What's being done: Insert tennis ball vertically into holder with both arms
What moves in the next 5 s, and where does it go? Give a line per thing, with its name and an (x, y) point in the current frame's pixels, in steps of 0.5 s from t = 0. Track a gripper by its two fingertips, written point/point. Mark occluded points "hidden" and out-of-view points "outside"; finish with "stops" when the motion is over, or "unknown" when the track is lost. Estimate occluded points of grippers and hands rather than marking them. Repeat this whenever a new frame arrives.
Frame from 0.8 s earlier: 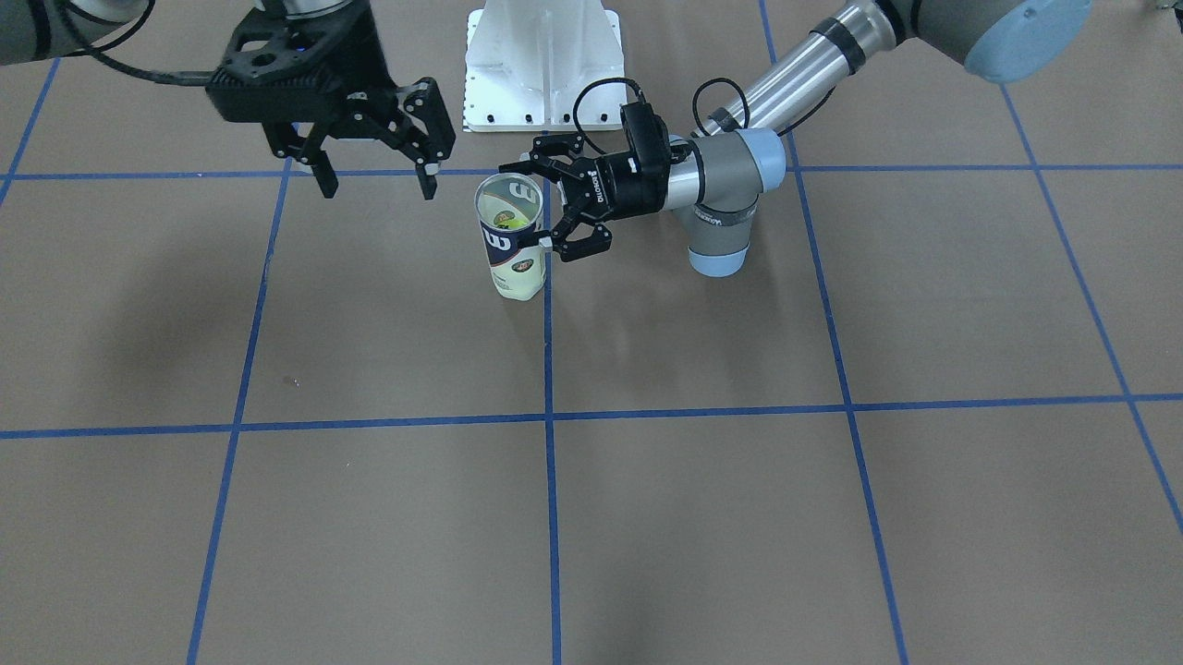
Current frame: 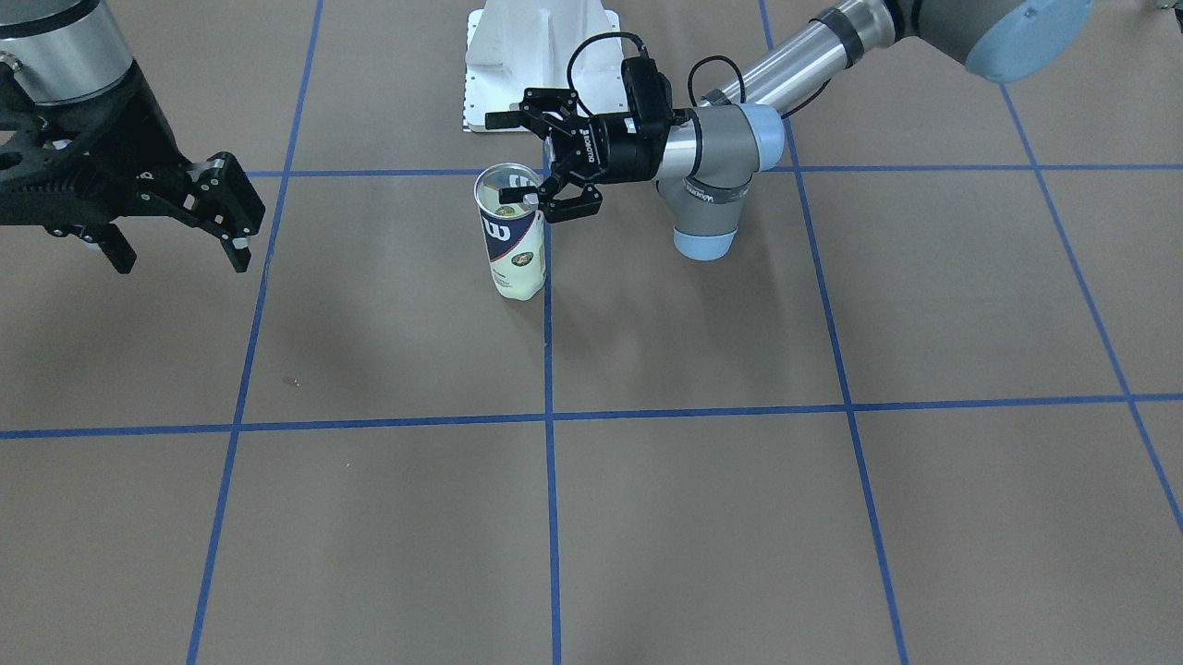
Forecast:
robot's left gripper: (498, 193)/(485, 125) (516, 167)/(499, 87) (653, 265)/(620, 181) (772, 320)/(728, 239) (958, 394)/(897, 316) (1117, 428)/(1041, 358) (1159, 411)/(1092, 362) (1170, 406)/(1106, 361) (1174, 415)/(1113, 375) outside/(1152, 366) outside
robot's right gripper: (243, 261)/(137, 263) (108, 320)/outside outside outside outside stops

